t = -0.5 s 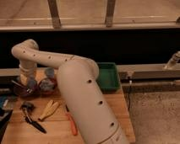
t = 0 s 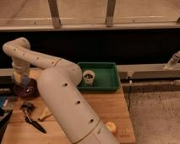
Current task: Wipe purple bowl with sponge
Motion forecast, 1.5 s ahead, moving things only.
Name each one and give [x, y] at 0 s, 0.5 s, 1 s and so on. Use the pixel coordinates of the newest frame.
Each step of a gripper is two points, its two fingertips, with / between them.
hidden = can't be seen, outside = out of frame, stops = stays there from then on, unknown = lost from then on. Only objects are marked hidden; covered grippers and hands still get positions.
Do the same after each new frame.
blue-grey sponge: [25, 81] [19, 85] [25, 87] [31, 82]
robot's right gripper: [23, 80]/[24, 79] [16, 84]/[17, 83] [23, 86]/[24, 85] [30, 81]/[30, 81]

